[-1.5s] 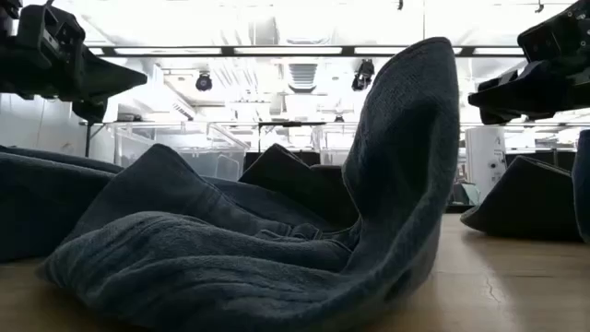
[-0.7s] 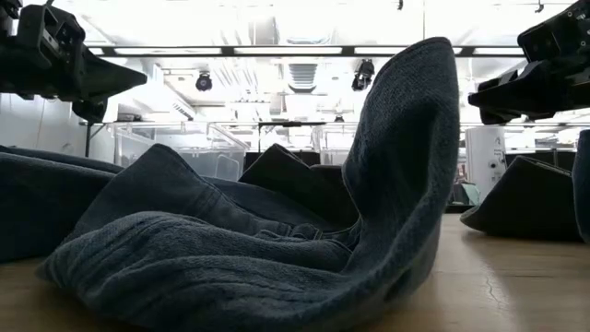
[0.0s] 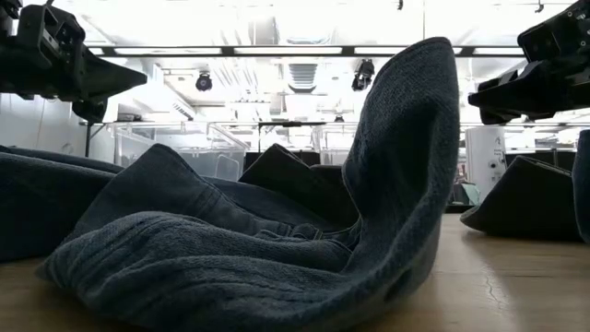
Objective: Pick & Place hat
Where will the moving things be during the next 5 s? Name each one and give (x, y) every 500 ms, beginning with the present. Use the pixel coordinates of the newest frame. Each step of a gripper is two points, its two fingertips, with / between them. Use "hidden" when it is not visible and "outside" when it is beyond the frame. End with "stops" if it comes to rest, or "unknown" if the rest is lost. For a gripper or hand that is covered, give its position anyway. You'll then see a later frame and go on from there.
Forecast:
dark green cap: (539, 201) (539, 201) (539, 201) (539, 201) (539, 201) (539, 201) (539, 201) (539, 201) (545, 205) (537, 164) (516, 80)
robot's right gripper: (471, 100)/(471, 100) (470, 94)/(470, 94) (455, 54)/(455, 54) (454, 60)/(452, 64) (532, 116)/(534, 126) outside outside outside outside outside (538, 42)/(539, 42)

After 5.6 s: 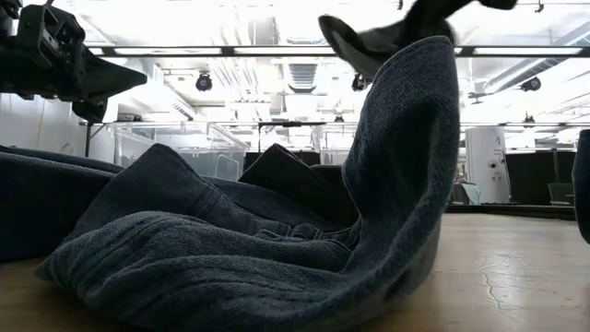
dark green cap: (387, 53) (374, 92) (361, 143) (360, 167) (361, 181) (361, 191) stops
robot's right gripper: (425, 28)/(426, 28) (394, 72)/(395, 73) (378, 119)/(378, 119) (375, 128)/(379, 129) (368, 119)/(387, 123) (371, 93)/(385, 99) (371, 50)/(378, 67) (394, 93)/(401, 106) (414, 190)/(425, 190) (397, 205)/(410, 207) (381, 197)/(392, 200)

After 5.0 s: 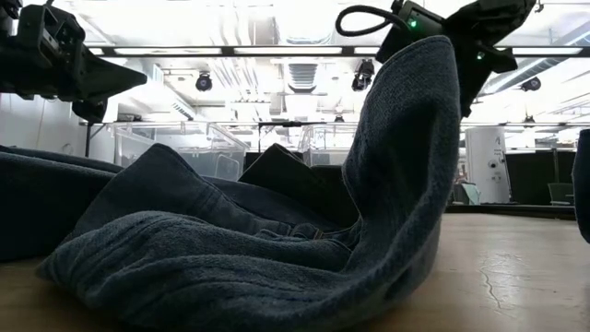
dark green cap: (321, 191) (313, 184) (304, 191) (295, 149) (286, 94) (319, 86) (358, 100) (361, 135) (361, 160) (360, 169) (360, 176)
blue denim cap: (267, 217) (267, 217) (267, 215) (278, 217) (291, 221) stops
robot's right gripper: (381, 198)/(392, 200) (382, 221)/(394, 222) (378, 211)/(378, 212) (372, 159)/(372, 159) (375, 80)/(375, 80) (392, 72)/(392, 72) (409, 80)/(409, 80) (399, 116)/(399, 116) (382, 118)/(394, 124) (368, 83)/(385, 93) (366, 85)/(382, 94)

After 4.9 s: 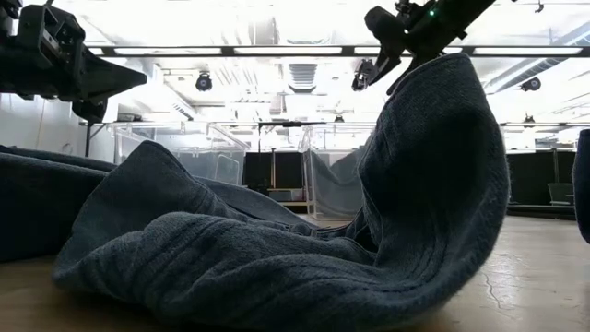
blue denim cap: (293, 221) (293, 221) (293, 221) (293, 221) (293, 221) (293, 221) (293, 221) (293, 221) (293, 221) (295, 215) (312, 196)
navy blue cap: (585, 187) (585, 187) (585, 187) (585, 187) (585, 187) (585, 187) (585, 187) (585, 187) (585, 187) (553, 158) (453, 22)
robot's left gripper: (144, 83)/(144, 83) (144, 83)/(144, 83) (144, 83)/(144, 83) (144, 83)/(144, 83) (144, 81)/(144, 81) (144, 73)/(144, 73) (144, 74)/(144, 74) (144, 72)/(144, 72) (144, 70)/(144, 70) (144, 70)/(144, 70) (144, 63)/(144, 61)
robot's right gripper: (368, 85)/(385, 94) (377, 90)/(384, 105) (408, 63)/(407, 84) (477, 16)/(465, 49) (552, 19)/(529, 55) outside outside outside outside outside outside

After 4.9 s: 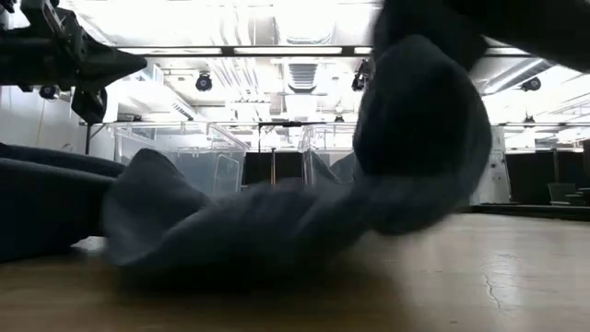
blue denim cap: (304, 190) (343, 221) stops
navy blue cap: (479, 28) (346, 2) (267, 9) (206, 15) (190, 19) (187, 17) (194, 18) (205, 10) (203, 8) (199, 10) (195, 15)
robot's left gripper: (144, 66)/(144, 66) (145, 63)/(143, 52) (143, 50)/(140, 38) (141, 49)/(140, 38) (140, 51)/(140, 42) (141, 41)/(141, 31) (161, 37)/(163, 28) (165, 49)/(167, 41) (162, 39)/(164, 31) (162, 27)/(164, 18) (163, 27)/(163, 27)
robot's right gripper: (491, 2)/(490, 2) outside outside (249, 3)/(249, 3) (234, 11)/(234, 12) (232, 8)/(232, 8) (232, 6)/(232, 7) outside outside outside outside

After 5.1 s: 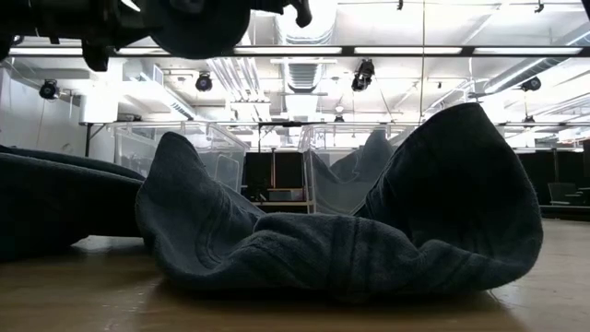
navy blue cap: (195, 17) (195, 40) (170, 47) (181, 38) (205, 60) (202, 111) (205, 141) (205, 146) (204, 166) (203, 179) (203, 179)
clear plastic bin: (181, 172) (181, 172) (181, 172) (181, 172) (181, 172) (183, 171) (192, 171) (196, 171) stops
robot's left gripper: (164, 32)/(164, 31) (154, 43)/(155, 43) (134, 50)/(134, 49) (148, 46)/(148, 46) (164, 53)/(164, 52) (157, 88)/(157, 88) (170, 114)/(172, 114) (165, 121)/(167, 120) (163, 117)/(174, 113) (181, 73)/(190, 63) (200, 38)/(207, 26)
robot's right gripper: (232, 3)/(233, 4) (252, 36)/(263, 39) (278, 42)/(288, 44) (296, 42)/(303, 45) (296, 38)/(302, 41) (297, 37)/(302, 41) (297, 38)/(302, 42) (299, 40)/(304, 44) (300, 41)/(305, 45) (331, 56)/(329, 62) (385, 42)/(379, 63)

